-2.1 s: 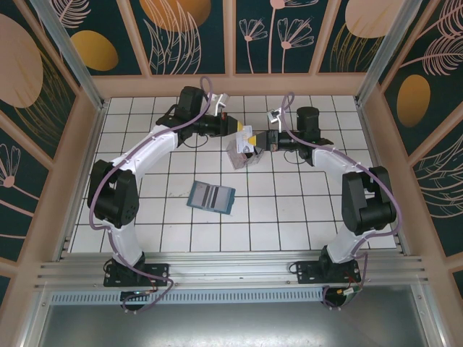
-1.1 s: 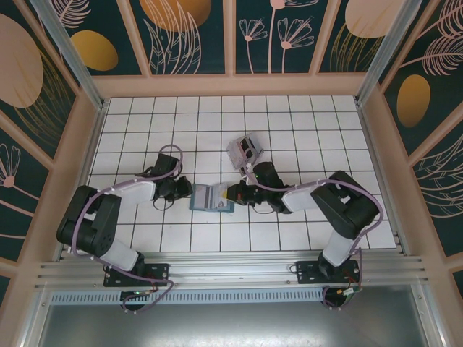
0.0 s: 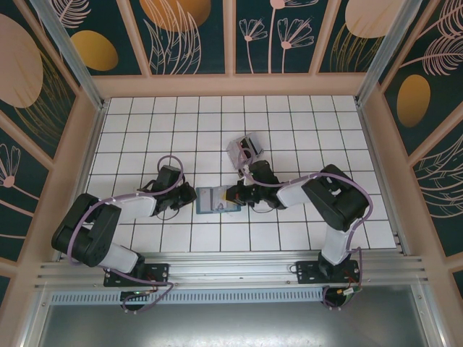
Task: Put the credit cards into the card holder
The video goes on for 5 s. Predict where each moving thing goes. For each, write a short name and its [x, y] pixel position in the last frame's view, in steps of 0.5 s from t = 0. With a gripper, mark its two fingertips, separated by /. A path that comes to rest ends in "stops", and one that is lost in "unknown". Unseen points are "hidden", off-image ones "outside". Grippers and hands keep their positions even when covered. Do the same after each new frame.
teal card holder wallet: [218, 200] [218, 200] [218, 200] [224, 197] [228, 194] [223, 194] [220, 195] [223, 195] stops
white credit card: [222, 198] [220, 200] [210, 200] [213, 198] [217, 196] [213, 197] [210, 198] [213, 198] [215, 197] stops
robot's right gripper: [224, 198]/[225, 198] [223, 200]/[224, 201] [213, 200]/[213, 200] [213, 196]/[221, 198] [217, 193]/[225, 193] [212, 195]/[220, 193] [211, 198]/[220, 194] [233, 178]/[242, 176] [249, 187]/[255, 187] [244, 184]/[250, 184] [240, 183]/[246, 183]

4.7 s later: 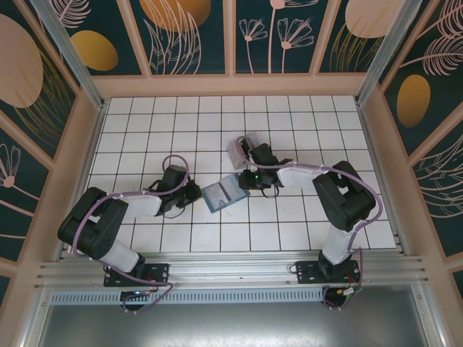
teal card holder wallet: [226, 193] [226, 192] [226, 193] [227, 195] [226, 198] [220, 204] [222, 202] [217, 206] [219, 207] [223, 207] [227, 205]
robot's left gripper: [199, 194]/[200, 194] [199, 194]/[200, 194] [201, 193]/[202, 193] [203, 192]/[204, 192] [203, 192]/[204, 191] [203, 192]/[204, 191] [201, 198]/[203, 197] [206, 196]/[207, 195] [201, 193]/[202, 192] [190, 180]/[192, 180] [213, 192]/[214, 192]
robot's right gripper: [241, 184]/[248, 184] [242, 181]/[245, 181] [245, 186]/[246, 186] [242, 185]/[243, 185] [239, 181]/[239, 182] [229, 189]/[229, 189] [236, 185]/[236, 185] [219, 197]/[219, 197] [209, 211]/[213, 210] [215, 195]/[228, 193] [237, 199]/[247, 202]

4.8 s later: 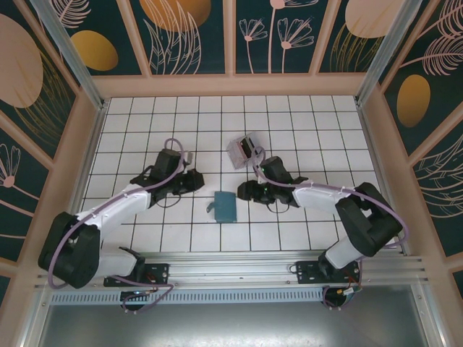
teal card holder wallet: [225, 207] [230, 203] [235, 200] [249, 190] [241, 191] [233, 192] [239, 192] [244, 193] stops
robot's left gripper: [202, 181]/[203, 181] [212, 208]/[214, 208] [215, 211]/[216, 210] [205, 202]/[209, 201] [199, 193]/[203, 192] [195, 195]/[198, 194] [221, 190]/[224, 189] [234, 187]/[237, 186] [233, 189]/[235, 188] [228, 192]/[231, 192] [230, 194]/[233, 193]
robot's right gripper: [238, 194]/[249, 196] [231, 202]/[242, 204] [222, 206]/[229, 208] [248, 189]/[251, 190] [257, 184]/[260, 183] [231, 194]/[244, 188] [260, 173]/[270, 175] [260, 188]/[265, 190] [259, 193]/[262, 196] [267, 196]/[270, 199] [256, 198]/[259, 202]

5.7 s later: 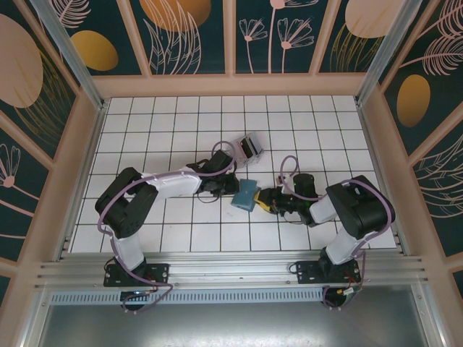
teal card holder wallet: [245, 195] [248, 196] [252, 197] [252, 197] [252, 198] [252, 198] [253, 198] [254, 197] [256, 195] [259, 193] [260, 193]
robot's left gripper: [233, 189]/[236, 188] [235, 192]/[239, 191] [241, 193]/[244, 193] [239, 193]/[243, 193] [239, 193]/[243, 193] [237, 193]/[242, 193] [236, 193]/[241, 193] [233, 191]/[239, 190] [245, 196]/[248, 196] [248, 195]/[250, 195] [249, 193]/[250, 193]
robot's right gripper: [255, 197]/[257, 201] [261, 198]/[264, 202] [261, 197]/[263, 202] [264, 180]/[267, 183] [255, 187]/[259, 191] [260, 190]/[265, 194] [261, 191]/[265, 193] [262, 190]/[264, 191] [262, 187]/[263, 187] [262, 184]/[266, 186] [275, 180]/[281, 184]

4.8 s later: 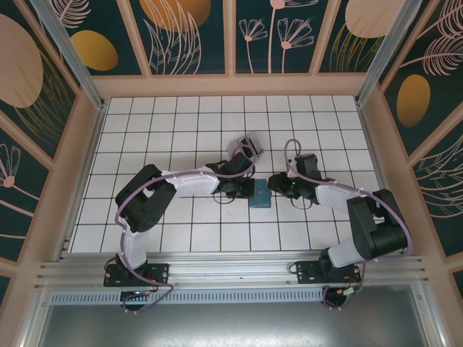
robot's right gripper: [268, 184]/[273, 187] [271, 190]/[276, 194] [266, 191]/[270, 195] [263, 189]/[269, 192] [262, 184]/[269, 187] [260, 185]/[267, 188] [268, 189]/[275, 193] [265, 191]/[270, 195] [265, 189]/[271, 193] [260, 187]/[266, 191] [258, 187]/[264, 190]

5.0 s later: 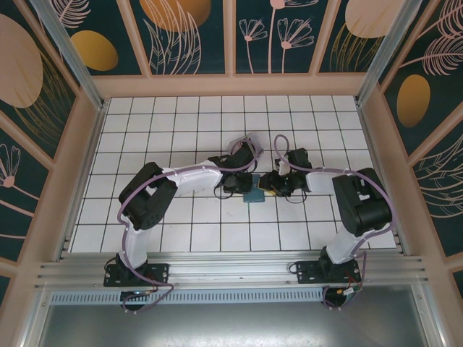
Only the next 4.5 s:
robot's left gripper: [244, 189]/[246, 189] [244, 189]/[246, 189] [244, 189]/[246, 189] [244, 189]/[246, 189] [244, 189]/[246, 189] [244, 189]/[246, 189] [244, 189]/[246, 189] [241, 189]/[246, 189] [227, 160]/[237, 159] [144, 160]/[168, 148]
robot's right gripper: [258, 187]/[264, 190] [256, 187]/[263, 191] [255, 186]/[263, 190] [254, 186]/[262, 190] [255, 187]/[263, 191] [254, 187]/[262, 191] [253, 188]/[262, 191] [253, 186]/[263, 189] [266, 155]/[279, 157] [319, 150]/[338, 158]

